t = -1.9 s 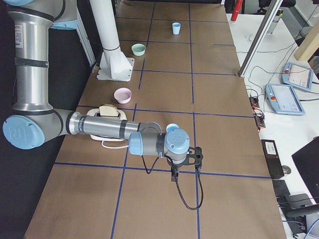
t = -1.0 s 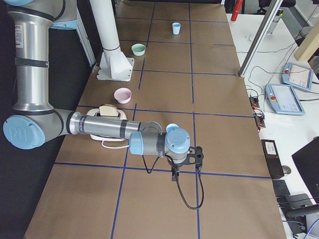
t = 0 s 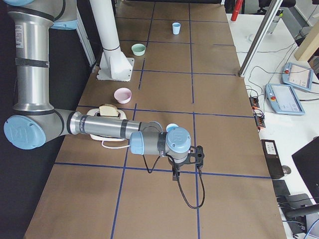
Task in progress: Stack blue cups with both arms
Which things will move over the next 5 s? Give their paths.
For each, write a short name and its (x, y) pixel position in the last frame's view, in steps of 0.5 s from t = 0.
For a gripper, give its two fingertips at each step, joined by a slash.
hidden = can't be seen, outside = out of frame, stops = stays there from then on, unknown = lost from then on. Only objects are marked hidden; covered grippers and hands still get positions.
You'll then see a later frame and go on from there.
light blue cup: (176, 28) (176, 28) (176, 28) (176, 28) (176, 28) (176, 28) (175, 28) (177, 32) (178, 40) (176, 52) (174, 64)
robot's left gripper: outside outside (177, 8)/(177, 12) (174, 20)/(175, 24) (172, 24)/(173, 28) (172, 26)/(173, 29) (172, 28)/(172, 28) (175, 27)/(175, 28) (171, 43)/(172, 43) (169, 60)/(170, 60) (170, 64)/(170, 64)

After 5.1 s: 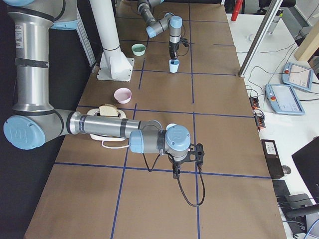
light blue cup: (172, 131) (172, 131) (172, 131) hidden hidden (172, 131) (172, 131) (172, 131) (172, 131) (172, 130) (173, 120)
robot's left gripper: (170, 64)/(170, 65) (169, 65)/(169, 65) (168, 61)/(171, 66) (166, 54)/(168, 60) (166, 41)/(168, 46) (168, 25)/(169, 30) (168, 15)/(168, 20) (170, 8)/(170, 13) (171, 5)/(171, 10) (172, 0)/(171, 6) outside/(174, 3)
robot's right gripper: (177, 155)/(176, 173) (177, 155)/(176, 173) (177, 155)/(176, 173) (177, 155)/(176, 173) (181, 145)/(182, 163) (183, 133)/(184, 150) (177, 126)/(176, 141) (172, 128)/(171, 142) (170, 132)/(168, 146) (170, 135)/(169, 141) (171, 129)/(171, 130)

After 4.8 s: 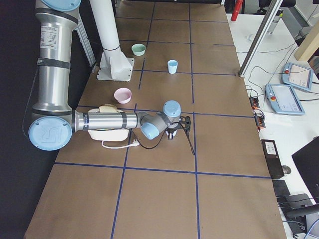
light blue cup: (171, 130) (176, 105) (180, 80) (180, 64) (176, 56) (175, 54) (175, 55) (175, 56) (174, 60) (173, 64) (173, 66)
robot's left gripper: outside/(173, 5) outside/(175, 1) outside stops
robot's right gripper: (170, 134)/(170, 135) (177, 114)/(177, 114) (183, 82)/(183, 82) (175, 66)/(175, 66) (172, 57)/(172, 57) (173, 57)/(173, 58) (174, 59)/(174, 59) (173, 60)/(173, 60) (174, 58)/(173, 62) (174, 54)/(172, 63) (176, 53)/(173, 62)

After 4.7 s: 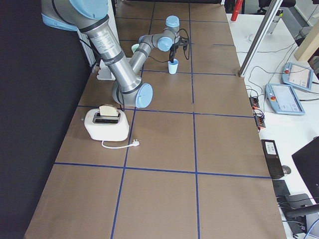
robot's right gripper: (174, 53)/(172, 63) (178, 55)/(175, 64) (185, 71)/(184, 82) (188, 107)/(191, 120) (179, 135)/(182, 151) (176, 143)/(178, 160) (174, 152)/(174, 169) (171, 157)/(170, 175) stops

